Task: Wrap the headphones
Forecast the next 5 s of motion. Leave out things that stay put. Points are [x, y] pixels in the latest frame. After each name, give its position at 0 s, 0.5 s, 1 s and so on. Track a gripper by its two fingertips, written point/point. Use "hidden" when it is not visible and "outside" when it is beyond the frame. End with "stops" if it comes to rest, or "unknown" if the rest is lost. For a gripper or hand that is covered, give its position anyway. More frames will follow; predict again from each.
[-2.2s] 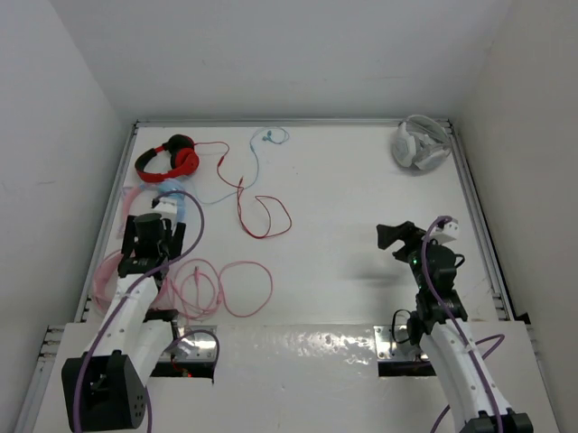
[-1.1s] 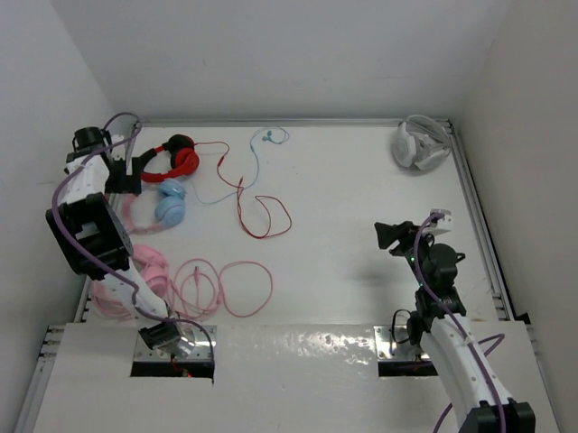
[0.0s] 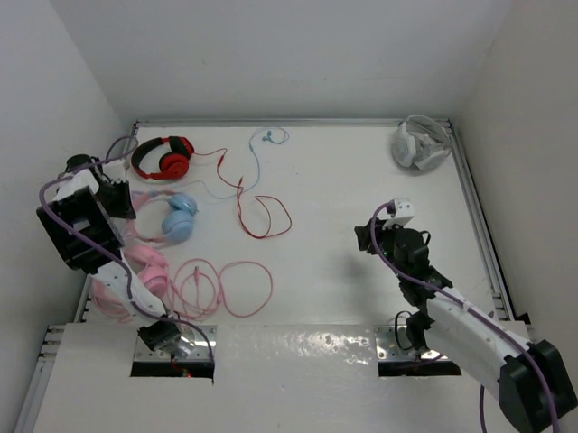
pink and blue cat-ear headphones: [163, 216] [186, 149] [206, 98] [216, 91] [214, 98] [210, 108] [209, 115] [234, 143] [274, 186] [289, 201] [298, 210]
robot's left gripper: [135, 217]/[136, 217] [182, 156]/[182, 157] [165, 64]/[167, 64] [182, 81]/[183, 81] [178, 81]/[179, 81] [171, 108]/[172, 108] [172, 103]/[173, 103] [201, 125]/[202, 125] [258, 171]/[259, 171] [276, 181]/[276, 182] [280, 187]/[281, 188]
robot's right gripper: [357, 227]/[368, 226] [334, 209]/[353, 196] [301, 194]/[319, 172] [247, 172]/[268, 151] [242, 139]/[251, 135] [292, 77]/[292, 77] [323, 54]/[323, 54] [329, 106]/[329, 106] [346, 44]/[346, 44] [349, 76]/[349, 76] [349, 67]/[349, 67]

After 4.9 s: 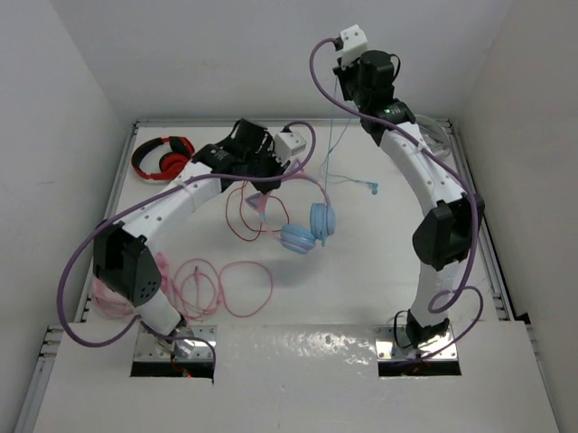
pink and blue cat-ear headphones: [295, 209] [305, 214] [315, 218] [301, 186] [294, 174] [285, 167] [282, 150] [279, 109] [256, 85] [225, 69] [198, 78]
robot's left gripper: [279, 185]/[280, 186] [291, 192]/[291, 192] [303, 192]/[303, 193] [284, 166]/[285, 167] [269, 155]/[270, 155] [259, 152]/[260, 152] [259, 143]/[260, 143] [247, 99]/[247, 99] [226, 95]/[227, 95] [189, 78]/[190, 77] [159, 90]/[160, 90]
robot's right gripper: [348, 72]/[348, 72] [350, 52]/[350, 52] [337, 105]/[337, 105] [331, 132]/[331, 132] [326, 135]/[326, 135] [328, 144]/[328, 144] [294, 152]/[307, 150] [285, 168]/[295, 166] [297, 184]/[297, 184] [274, 217]/[274, 217] [270, 236]/[270, 236]

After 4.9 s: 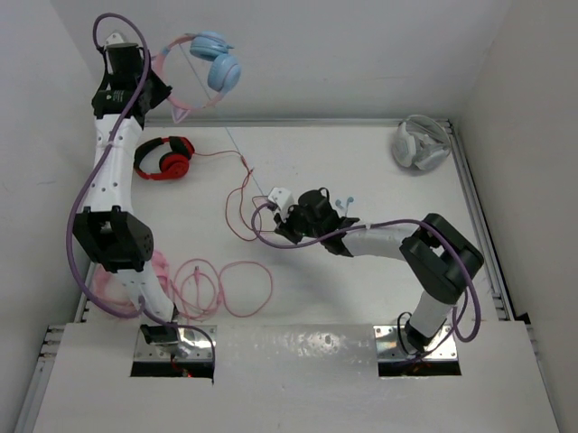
pink and blue cat-ear headphones: [197, 74] [200, 91] [250, 157] [287, 186] [298, 198] [300, 193] [304, 186] [313, 171] [299, 135] [264, 91] [241, 93]
robot's left gripper: [162, 90]/[163, 89] [166, 104]/[167, 103] [216, 149]/[217, 149] [258, 161]/[258, 161] [274, 168]/[274, 169] [279, 163]/[280, 164] [288, 155]/[289, 157] [289, 145]/[290, 146] [264, 111]/[266, 112] [229, 86]/[230, 86] [204, 93]/[206, 92]
robot's right gripper: [276, 230]/[276, 230] [246, 250]/[246, 250] [269, 192]/[269, 192] [361, 123]/[361, 123] [367, 122]/[367, 122] [342, 158]/[342, 158] [307, 186]/[316, 182] [310, 178]/[320, 175] [315, 195]/[315, 195] [290, 211]/[290, 211] [245, 237]/[245, 237]

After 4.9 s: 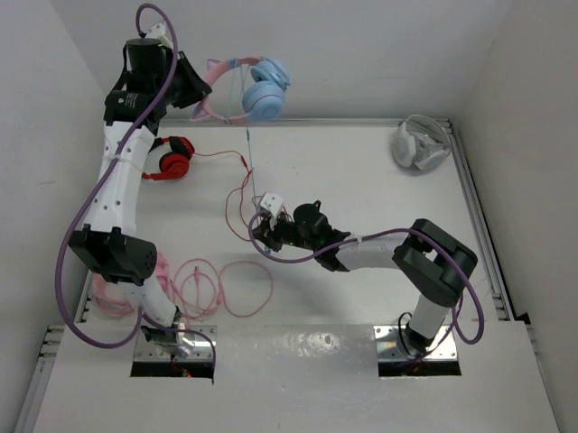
pink and blue cat-ear headphones: [242, 90] [237, 119] [250, 154] [267, 180] [280, 187] [283, 192] [279, 196] [272, 196] stops
robot's left gripper: [205, 89]/[207, 88] [204, 120]/[205, 119] [204, 141]/[206, 141] [230, 153]/[231, 153] [256, 167]/[257, 168] [262, 170]/[263, 171] [263, 177]/[264, 178] [251, 167]/[252, 168] [251, 167]/[252, 168] [255, 167]/[256, 168] [256, 167]/[257, 168]
robot's right gripper: [250, 234]/[250, 234] [223, 243]/[223, 243] [231, 226]/[231, 226] [287, 151]/[287, 151] [311, 149]/[311, 149] [310, 155]/[310, 155] [323, 157]/[331, 151] [328, 165]/[344, 153] [295, 187]/[313, 171] [286, 185]/[298, 175] [291, 181]/[292, 181]

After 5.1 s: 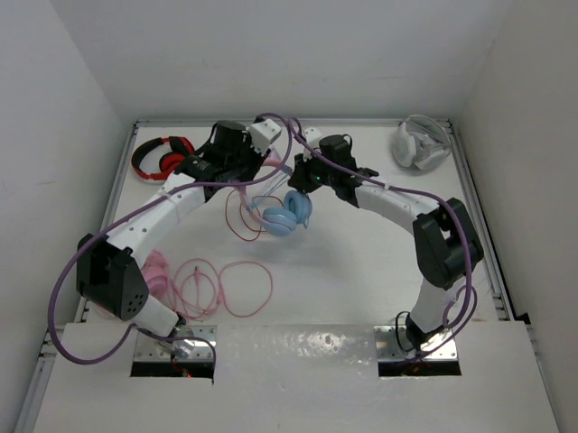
pink and blue cat-ear headphones: [274, 196] [299, 198] [340, 210] [360, 212] [374, 214] [389, 216] [393, 217] [392, 213] [394, 214] [406, 215] [407, 215]
robot's left gripper: [256, 165]/[259, 169] [250, 139]/[277, 159] [227, 142]/[257, 157] [224, 152]/[253, 167] [225, 152]/[254, 167] [225, 152]/[254, 167] [226, 153]/[255, 168] [231, 154]/[258, 169] stops
robot's right gripper: [291, 181]/[292, 181] [320, 187]/[321, 186] [365, 206]/[366, 206] [385, 213]/[386, 213] [397, 220]/[399, 220] [415, 224]/[416, 224] [420, 225]/[422, 225] [420, 211]/[421, 212] [419, 217]/[420, 217] [432, 227]/[433, 227] [428, 214]/[446, 224]

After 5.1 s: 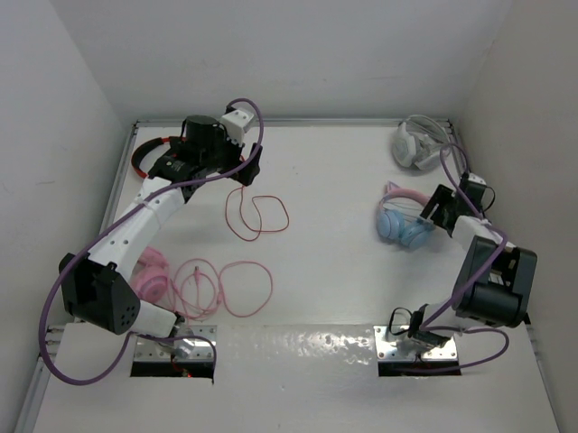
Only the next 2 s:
robot's left gripper: [232, 154]/[258, 170] [224, 153]/[252, 168] [185, 196]/[214, 209] [173, 225]/[203, 240] [173, 224]/[203, 239]
robot's right gripper: [428, 212]/[448, 222] [421, 192]/[445, 201] [404, 213]/[428, 222] [395, 235]/[419, 243] [389, 241]/[413, 248]

